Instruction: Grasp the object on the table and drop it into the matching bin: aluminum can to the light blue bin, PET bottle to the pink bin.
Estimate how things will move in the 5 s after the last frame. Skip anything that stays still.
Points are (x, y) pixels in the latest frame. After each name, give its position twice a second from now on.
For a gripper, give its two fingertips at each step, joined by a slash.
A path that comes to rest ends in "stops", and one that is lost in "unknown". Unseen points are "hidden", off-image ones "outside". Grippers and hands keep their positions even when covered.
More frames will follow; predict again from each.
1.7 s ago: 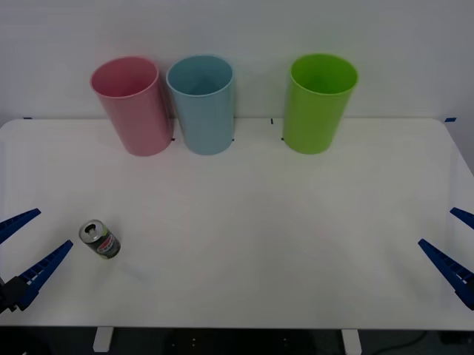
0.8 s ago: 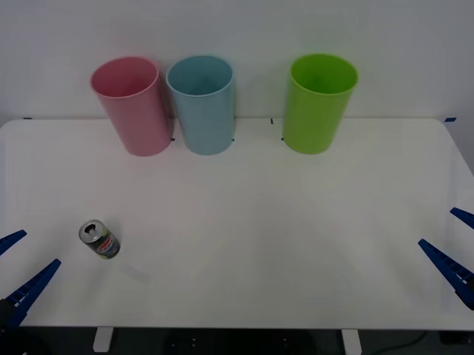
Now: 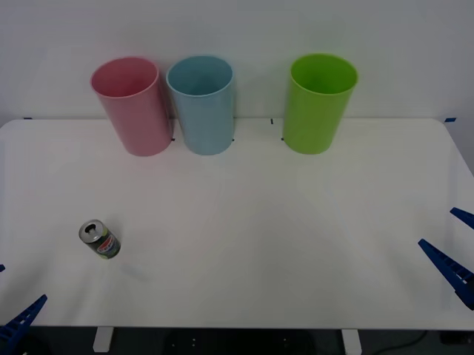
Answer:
black Pepsi aluminum can: (100, 240) (100, 240) (100, 240) (100, 240) (100, 240) (100, 240) (100, 240) (99, 240) (100, 232) (102, 220) (106, 202)
robot's left gripper: (42, 298)/(4, 271) (55, 293)/(19, 273) (75, 274)/(37, 260) (91, 259)/(53, 247) (106, 253)/(71, 240) (122, 243)/(87, 232) (133, 235)/(99, 224) (130, 232)/(101, 223) (116, 228)/(112, 227) (114, 222)/(111, 221) (119, 198)/(116, 196)

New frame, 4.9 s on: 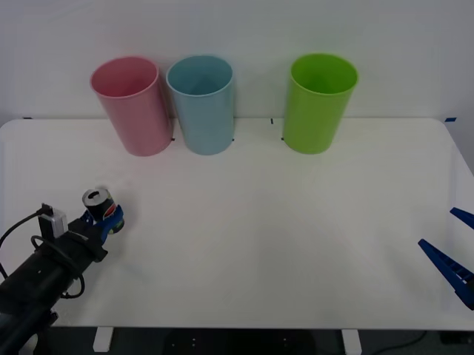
black Pepsi aluminum can: (104, 211) (113, 177) (122, 143) (126, 102) (137, 65) (153, 48) (169, 30) (189, 24) (193, 33) hidden hidden
robot's left gripper: (117, 204)/(114, 203) (117, 174)/(114, 172) (137, 135)/(134, 134) (137, 93)/(134, 92) (150, 57)/(146, 58) (173, 32)/(170, 32) (176, 24)/(173, 24) (196, 21)/(192, 21) (206, 21)/(189, 22) (219, 20)/(176, 24) (215, 20)/(173, 25)

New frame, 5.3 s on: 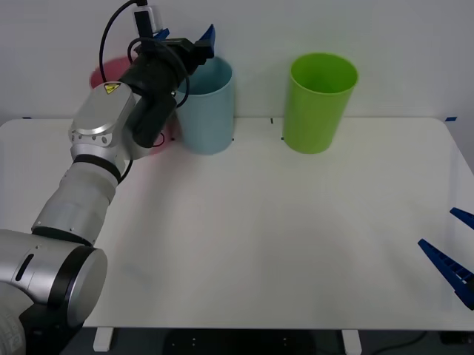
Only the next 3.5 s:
robot's left gripper: (209, 28)/(169, 31) (186, 44)/(149, 47) (158, 69)/(124, 68) (116, 115)/(81, 106) (93, 158)/(61, 140) (69, 189)/(38, 166) (49, 213)/(19, 189) (30, 217)/(2, 192)

